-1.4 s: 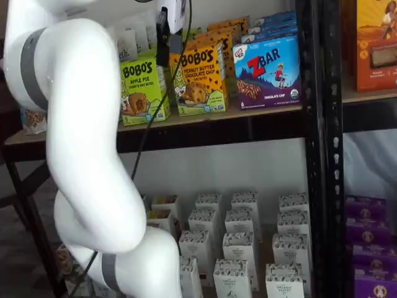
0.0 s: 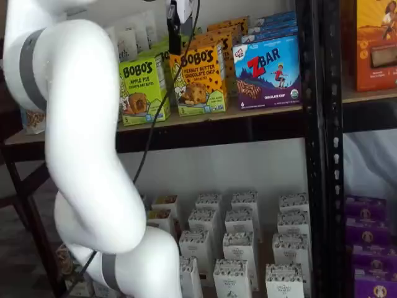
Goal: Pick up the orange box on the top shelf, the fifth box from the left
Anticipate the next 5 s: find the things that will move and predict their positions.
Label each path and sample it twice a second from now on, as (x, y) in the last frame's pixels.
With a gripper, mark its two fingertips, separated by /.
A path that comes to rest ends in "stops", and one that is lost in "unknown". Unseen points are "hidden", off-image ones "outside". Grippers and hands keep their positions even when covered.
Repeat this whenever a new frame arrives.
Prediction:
gripper: (177, 52)/(187, 34) (184, 48)/(194, 34) (189, 45)/(198, 28) (197, 52)/(205, 35) (200, 60)/(207, 44) (202, 67)/(209, 51) (204, 71)/(211, 55) (204, 73)/(211, 58) stops

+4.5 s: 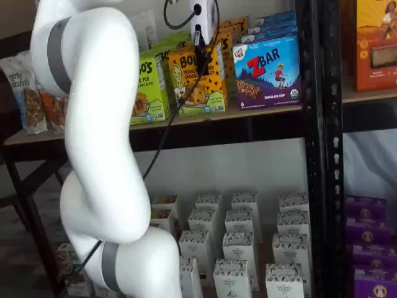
orange Bobo's peanut butter chocolate chip box: (198, 79) (198, 79) (198, 79) (198, 79) (198, 79) (198, 79) (198, 75) (198, 66) (196, 56) (187, 59) (182, 65)
gripper: (205, 71)/(210, 59) (205, 71)/(210, 59) (205, 72)/(210, 60) (204, 72)/(209, 60) (205, 72)/(209, 62) (205, 71)/(208, 64) (204, 68)/(208, 61) (204, 57)/(207, 50) (202, 45)/(206, 39) (194, 46)/(198, 40) (187, 51)/(191, 45)

